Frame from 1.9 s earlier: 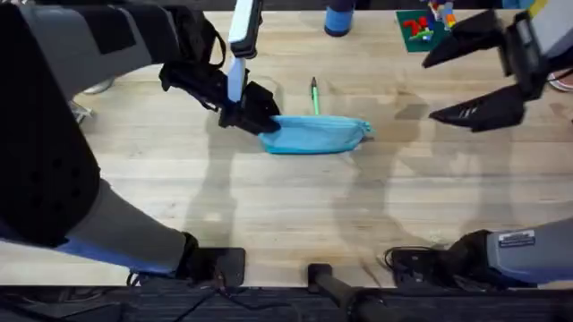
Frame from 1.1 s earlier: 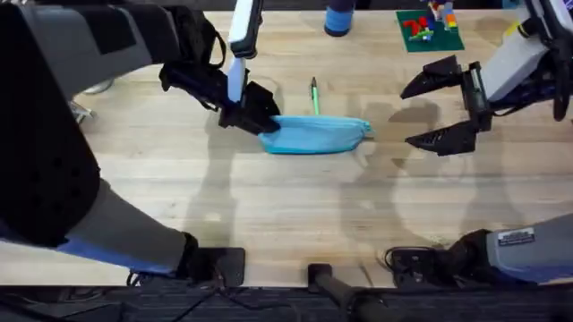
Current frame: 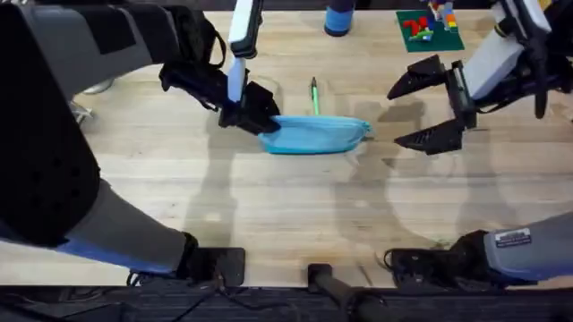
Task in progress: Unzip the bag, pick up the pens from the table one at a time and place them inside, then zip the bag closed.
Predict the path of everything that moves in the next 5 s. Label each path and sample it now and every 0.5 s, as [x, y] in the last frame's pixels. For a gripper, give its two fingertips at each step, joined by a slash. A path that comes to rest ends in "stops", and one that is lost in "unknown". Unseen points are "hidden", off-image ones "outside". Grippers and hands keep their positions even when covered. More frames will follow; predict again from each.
robot's right gripper: [397, 138]/[390, 98] [377, 143]/[369, 105] [369, 149]/[361, 114] [366, 144]/[361, 121] [363, 131]/[363, 131] [365, 130]/[365, 130] [372, 116]/[372, 116] [365, 112]/[365, 112] [329, 110]/[329, 110] [291, 104]/[291, 104] [277, 113]/[277, 113]

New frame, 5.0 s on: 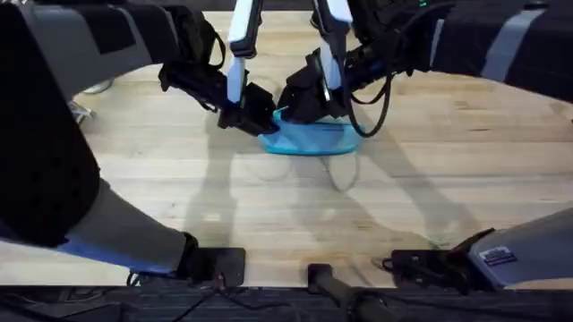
robot's left gripper: [281, 125]/[281, 125] [281, 125]/[281, 125] [281, 125]/[281, 125] [282, 111]/[278, 146] [270, 91]/[266, 127] [235, 69]/[252, 113] [213, 80]/[243, 130] [222, 82]/[247, 137] stops
robot's right gripper: [277, 113]/[277, 113] [279, 138]/[272, 96] [302, 112]/[298, 62] [305, 119]/[301, 71] [310, 120]/[309, 74] [319, 112]/[320, 67] [319, 111]/[320, 67] [320, 104]/[321, 81] [327, 102]/[327, 102] [366, 82]/[366, 82] [371, 94]/[372, 94]

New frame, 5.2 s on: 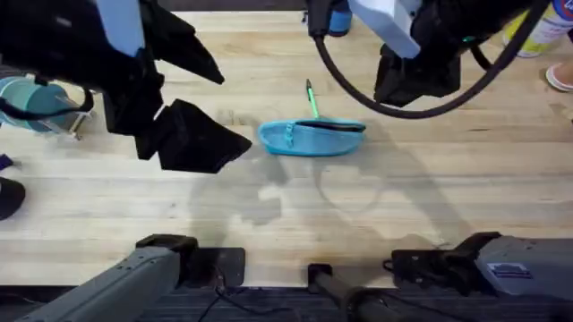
green pen with black tip: [313, 105] [313, 105] [313, 105] [313, 105] [313, 105] [313, 104] [312, 104] [312, 104] [312, 104] [301, 107] [301, 107]
robot's right gripper: [374, 92]/[374, 92] [360, 99]/[360, 99] [340, 111]/[340, 111] [332, 120]/[332, 120] [329, 125]/[329, 125] [323, 121]/[323, 120] [320, 131]/[320, 131] [319, 149]/[320, 118] [323, 149]/[324, 117] [319, 119]/[332, 87] [329, 66]/[362, 44]

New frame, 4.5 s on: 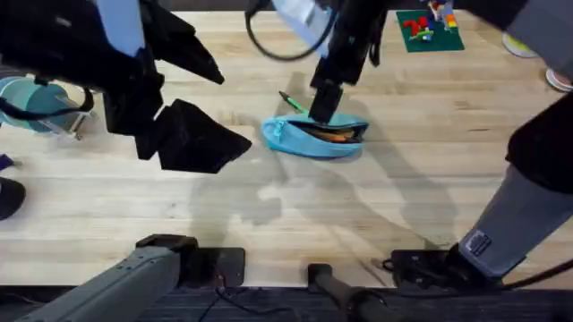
robot's right gripper: [319, 119]/[332, 87] [329, 66]/[362, 44] [339, 62]/[375, 45] [385, 56]/[428, 50] [379, 39]/[421, 39] [340, 20]/[379, 18] [313, 25]/[351, 18] [287, 60]/[319, 49] [274, 88]/[303, 75] [274, 101]/[303, 84] [278, 108]/[301, 94]

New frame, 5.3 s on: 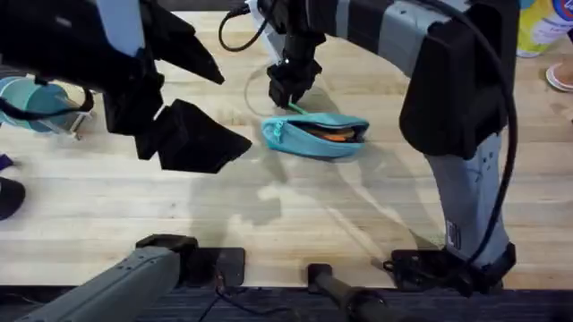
green pen with black tip: [300, 110] [302, 106] [302, 76] [320, 47] [338, 18] [356, 44] [373, 84] [370, 110] [345, 121] [337, 131] [335, 132]
robot's right gripper: [286, 104]/[291, 101] [294, 95]/[294, 95] [297, 56]/[297, 56] [295, 18]/[295, 18] outside [351, 25]/[351, 25] [385, 82]/[385, 82] [363, 105]/[363, 105] [332, 117]/[331, 117] [320, 135]/[320, 135] [315, 133]/[315, 131]

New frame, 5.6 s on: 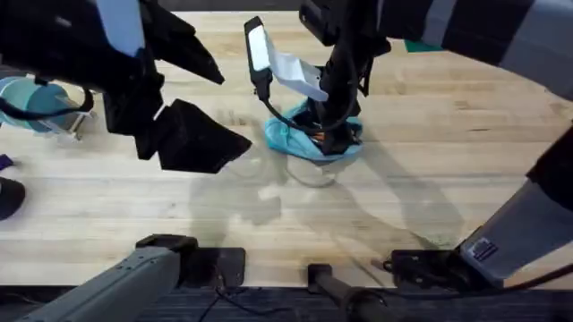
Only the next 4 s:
robot's left gripper: [224, 82]/[248, 136] [224, 82]/[248, 137] [224, 82]/[248, 137] [224, 82]/[248, 136] [224, 82]/[248, 136] [221, 84]/[245, 138] [217, 73]/[242, 129] [204, 75]/[221, 137] [224, 117]/[228, 170]
robot's right gripper: [321, 149]/[311, 114] [315, 140]/[310, 103] [301, 112]/[316, 72] [277, 55]/[322, 40] [275, 62]/[324, 62] [272, 58]/[322, 59] stops

